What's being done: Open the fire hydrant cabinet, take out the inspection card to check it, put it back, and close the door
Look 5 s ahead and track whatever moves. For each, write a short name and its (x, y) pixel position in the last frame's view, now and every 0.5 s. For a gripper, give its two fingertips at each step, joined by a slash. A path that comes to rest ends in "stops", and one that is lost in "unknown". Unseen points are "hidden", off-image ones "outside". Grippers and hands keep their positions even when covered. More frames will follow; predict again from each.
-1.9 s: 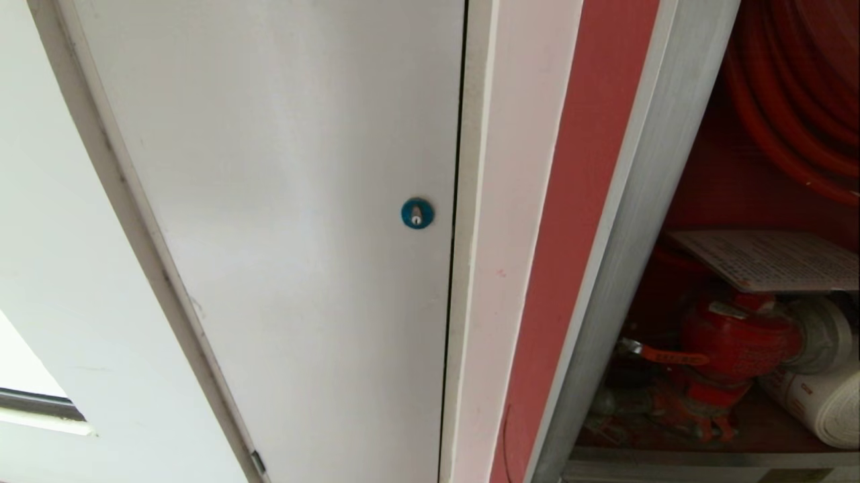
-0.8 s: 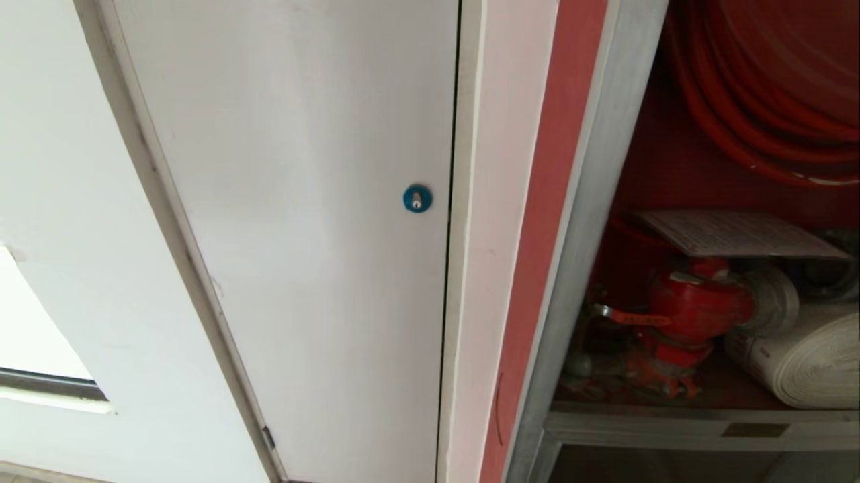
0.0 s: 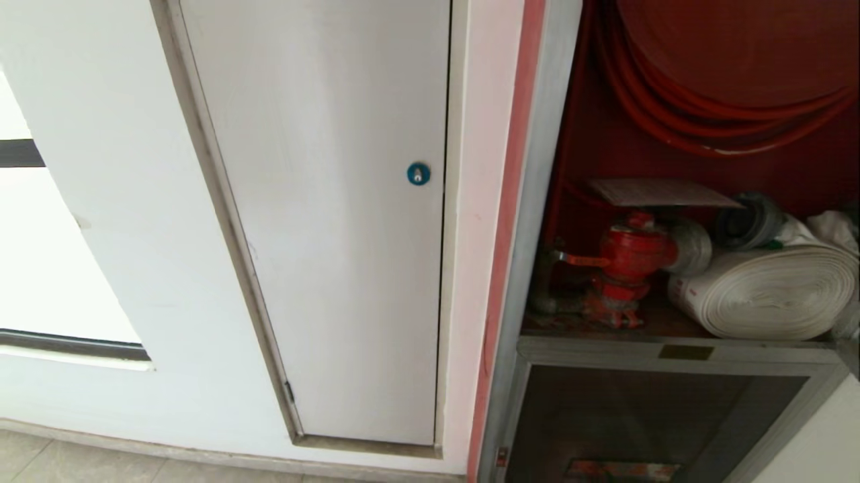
metal-framed glass cabinet door: (855, 349) (837, 298) (824, 262) (816, 241) stops

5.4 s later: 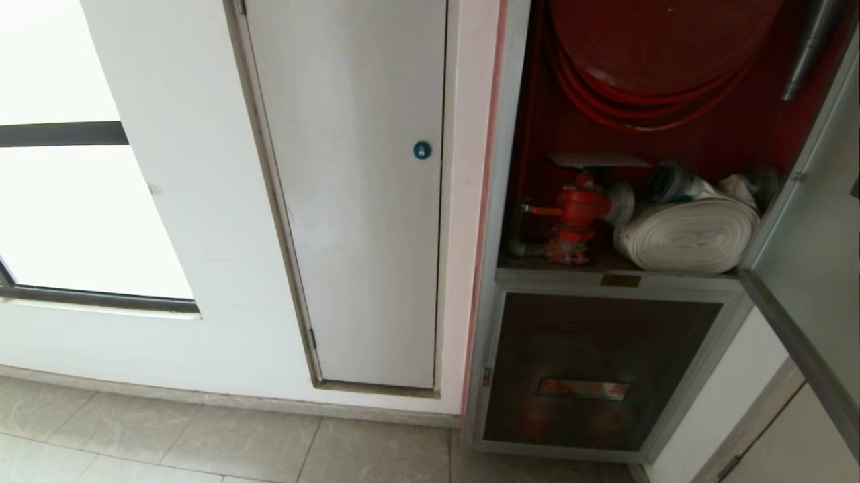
metal-framed glass cabinet door: (816, 241) (816, 241) (816, 241) (816, 241) (816, 241) (816, 243) (816, 250) (815, 267) (811, 271) (797, 246) (768, 198)

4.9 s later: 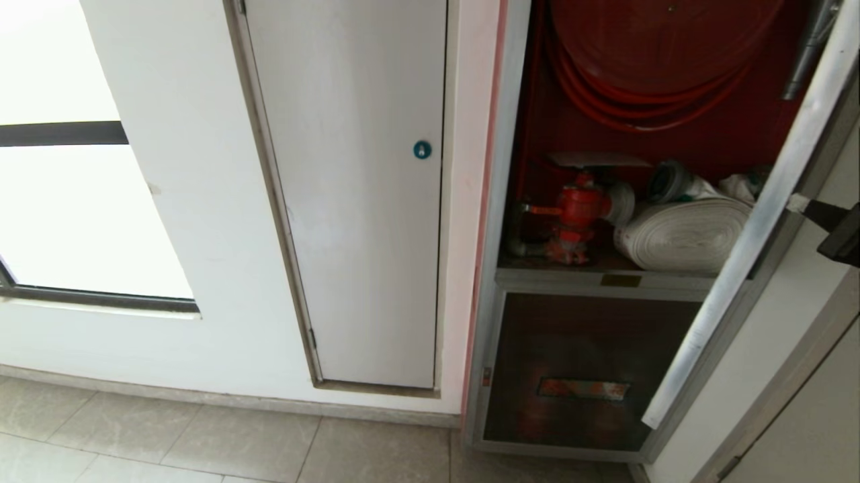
metal-framed glass cabinet door: (774, 204) (731, 161) (709, 146) (693, 139) stops
black gripper with white tips: (789, 205)/(791, 199) (709, 200)/(712, 193) (662, 183)/(665, 177) (633, 178)/(635, 172) (622, 188)/(625, 182) (659, 208)/(662, 202) (722, 233)/(725, 226) outside outside outside outside

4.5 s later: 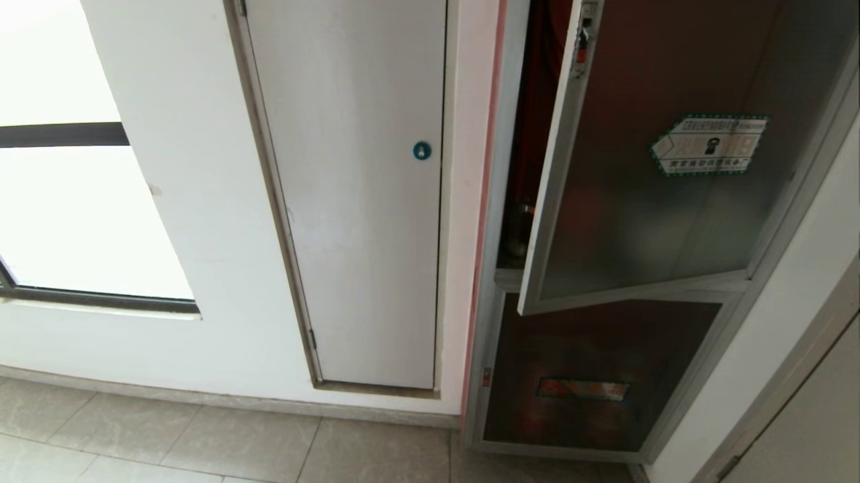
metal-framed glass cabinet door: (688, 137) (688, 137) (688, 137) (688, 137) (689, 137) (695, 140) (716, 157) (740, 193) (770, 278) (803, 388) (825, 445)

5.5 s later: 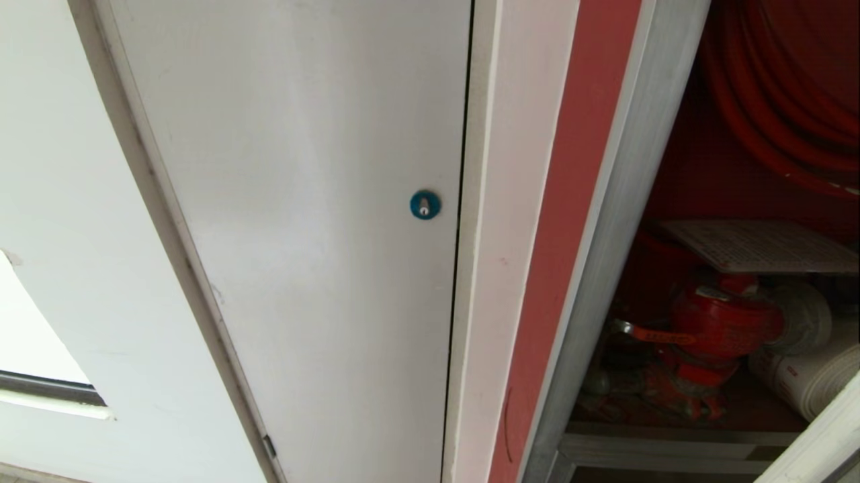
metal-framed glass cabinet door: (825, 445) (825, 445) (825, 445) (825, 445) (825, 445) (820, 438) (793, 373) (774, 307) (754, 260) (744, 245) (738, 238)
black gripper with white tips: outside outside outside outside outside outside (820, 345)/(824, 331) (759, 306)/(764, 293) (708, 261)/(714, 249) (688, 227)/(693, 215) (672, 209)/(677, 197)

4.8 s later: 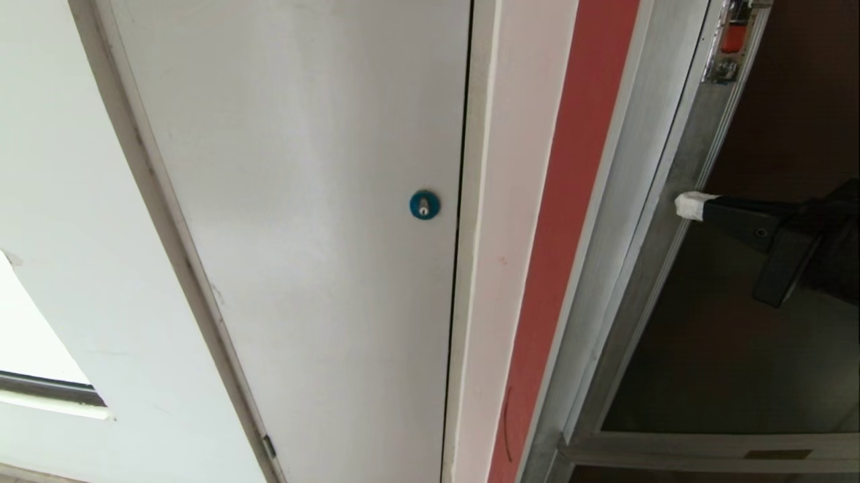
black gripper with white tips: (676, 209)/(681, 197) (666, 209)/(671, 197) (657, 208)/(661, 197) (648, 208)/(652, 198) (648, 213)/(652, 203) (648, 214)/(652, 203) (656, 212)/(660, 202) (671, 213)/(676, 201) (712, 169)/(719, 156) (782, 49)/(788, 34) outside

